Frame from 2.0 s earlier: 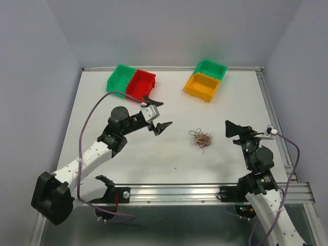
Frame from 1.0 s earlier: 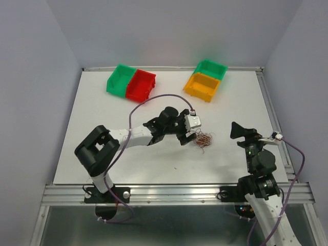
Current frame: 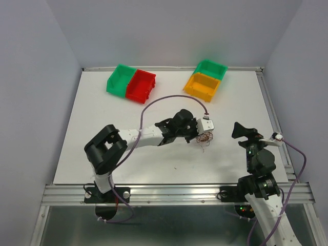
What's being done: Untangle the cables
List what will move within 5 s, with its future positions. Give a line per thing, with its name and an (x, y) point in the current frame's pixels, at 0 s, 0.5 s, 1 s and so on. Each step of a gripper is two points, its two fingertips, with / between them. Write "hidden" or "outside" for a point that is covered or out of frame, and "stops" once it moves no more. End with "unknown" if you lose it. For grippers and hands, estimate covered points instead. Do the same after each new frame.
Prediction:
tangled bundle of thin wires: (204, 137) (193, 118) (191, 123) (192, 127) (192, 120) (165, 98) (186, 115) (186, 127) (175, 113) (162, 101) (170, 114)
thin yellow wire: (204, 137) (193, 118) (191, 123) (192, 127) (192, 120) (165, 97) (186, 114) (185, 126) (174, 112) (160, 99) (170, 113)
robot's left gripper: (200, 134)/(200, 134) (187, 116)/(187, 116) (184, 117)/(184, 117) (186, 124)/(186, 124) (183, 119)/(183, 119) (147, 88)/(147, 88) (176, 109)/(176, 109) (186, 125)/(186, 125) (174, 109)/(174, 109) (137, 87)/(137, 87) (180, 120)/(180, 120)
robot's right gripper: (236, 122)/(248, 129) (212, 127)/(224, 125) (201, 138)/(207, 127) (198, 135)/(203, 127) (199, 125)/(199, 125) (223, 118)/(223, 118) (202, 125)/(214, 121) (190, 135)/(196, 128) (196, 124)/(196, 124) (226, 119)/(226, 119) (192, 136)/(200, 126)

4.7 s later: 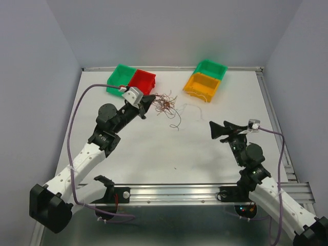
tangled bundle of thin wires: (166, 106) (174, 122) (182, 130) (192, 117) (195, 127) (183, 138) (179, 146) (184, 148) (187, 149) (189, 150) (187, 139)
thin yellow wire: (166, 104) (174, 121) (182, 129) (194, 115) (197, 126) (185, 136) (180, 144) (185, 146) (188, 147) (190, 148) (189, 139)
robot's left gripper: (156, 96)/(156, 96) (181, 123)/(181, 123) (177, 117)/(177, 117) (141, 97)/(141, 97) (155, 97)/(165, 109) (178, 114)/(183, 131) (185, 120)/(187, 133) (182, 119)/(184, 134) (186, 127)/(186, 142) (189, 140)/(189, 141) (188, 129)/(188, 129)
robot's right gripper: (208, 122)/(221, 121) (186, 143)/(190, 134) (184, 135)/(184, 135) (215, 117)/(215, 117) (207, 127)/(207, 127) (188, 138)/(188, 138) (189, 137)/(189, 136) (192, 136)/(192, 135) (190, 138)/(190, 138) (188, 139)/(188, 138) (187, 141)/(195, 129)

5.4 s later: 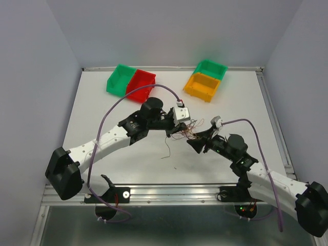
tangled bundle of thin wires: (186, 131) (186, 134) (180, 130) (165, 117) (141, 98) (158, 103) (176, 122) (184, 124) (193, 118) (210, 114) (225, 121)
thin yellow wire: (187, 131) (187, 133) (181, 128) (165, 114) (143, 97) (162, 105) (178, 119) (188, 123) (191, 123) (182, 116) (174, 100)
robot's left gripper: (187, 128)/(187, 128) (188, 127)/(188, 127) (177, 113)/(177, 113) (156, 94)/(156, 94) (138, 85)/(138, 85) (163, 91)/(163, 91) (179, 108)/(179, 108) (184, 118)/(184, 118) (184, 121)/(184, 121) (148, 90)/(148, 90) (140, 84)/(140, 84)
robot's right gripper: (187, 139)/(191, 134) (184, 144)/(188, 132) (178, 152)/(178, 144) (176, 151)/(176, 147) (189, 155)/(189, 150) (178, 139)/(186, 131) (181, 130)/(190, 122) (183, 127)/(188, 125) (195, 119)/(195, 119) (218, 120)/(218, 120) (222, 122)/(222, 122)

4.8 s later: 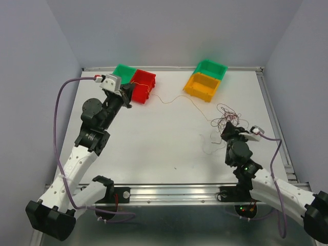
tangled bundle of thin wires: (227, 120) (221, 124) (219, 124) (217, 123) (229, 125) (231, 128) (230, 127) (229, 127) (227, 126) stops
thin yellow wire: (177, 100) (168, 100) (154, 80) (146, 66) (115, 63) (104, 59) (91, 68) (90, 57) (98, 51) (105, 52) (114, 53)
robot's left gripper: (134, 83)/(134, 83) (133, 83)/(133, 83) (94, 33)/(94, 33) outside (45, 15)/(45, 15) (65, 22)/(65, 22) (58, 9)/(58, 9) outside outside outside (84, 5)/(84, 5)
robot's right gripper: (228, 121)/(228, 121) (219, 126)/(219, 126) (222, 126)/(222, 126) (220, 126)/(220, 126) (237, 125)/(237, 125) (234, 130)/(234, 130) (231, 129)/(231, 129) (230, 127)/(230, 127) (228, 125)/(228, 125) stops

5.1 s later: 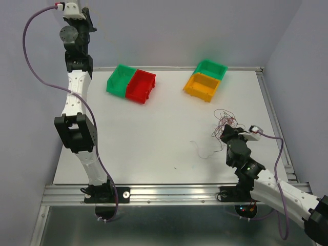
tangled bundle of thin wires: (225, 125) (225, 124) (225, 124) (225, 124) (225, 124) (225, 124) (225, 124) (225, 123) (224, 123) (214, 127) (186, 131)
thin yellow wire: (115, 53) (121, 65) (120, 71) (121, 72) (121, 73) (121, 74) hidden hidden hidden (123, 73) (126, 73)
robot's left gripper: (86, 9)/(86, 9) (97, 33)/(97, 33) (91, 51)/(91, 51) (91, 64)/(91, 64) (99, 74)/(99, 74) (99, 77)/(99, 77) (109, 83)/(109, 83) (118, 85)/(118, 85) (112, 87)/(118, 85) (105, 78)/(116, 77) (161, 88)/(173, 99)
robot's right gripper: (227, 124)/(227, 124) (227, 123)/(227, 123) (227, 123)/(227, 123) (226, 124)/(226, 124) (225, 124)/(225, 124) (226, 123)/(226, 123) (226, 123)/(226, 123) (226, 123)/(226, 123) (225, 123)/(225, 123) (217, 125)/(217, 125) (190, 131)/(190, 131)

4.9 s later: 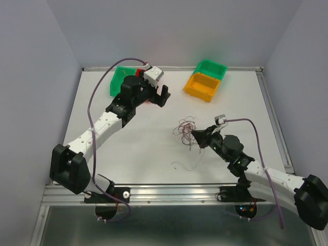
tangled bundle of thin wires: (186, 131) (184, 132) (184, 133) (185, 134) (183, 131) (175, 121) (177, 127) (177, 129) (178, 127) (182, 121) (183, 127)
robot's left gripper: (156, 84)/(170, 94) (171, 109)/(178, 124) (167, 105)/(177, 119) (175, 110)/(183, 126) (180, 123)/(180, 123) (173, 111)/(173, 111) (177, 117)/(177, 117) (179, 122)/(179, 122) (180, 124)/(180, 124) (179, 123)/(179, 123) (167, 114)/(167, 114)
robot's right gripper: (192, 131)/(192, 131) (188, 132)/(188, 132) (188, 133)/(188, 133) (187, 133)/(187, 133) (189, 131)/(191, 130) (199, 122)/(209, 123) (180, 143)/(187, 131) (173, 142)/(177, 133) (175, 130)/(176, 129) (190, 117)/(191, 117) (204, 119)/(204, 119)

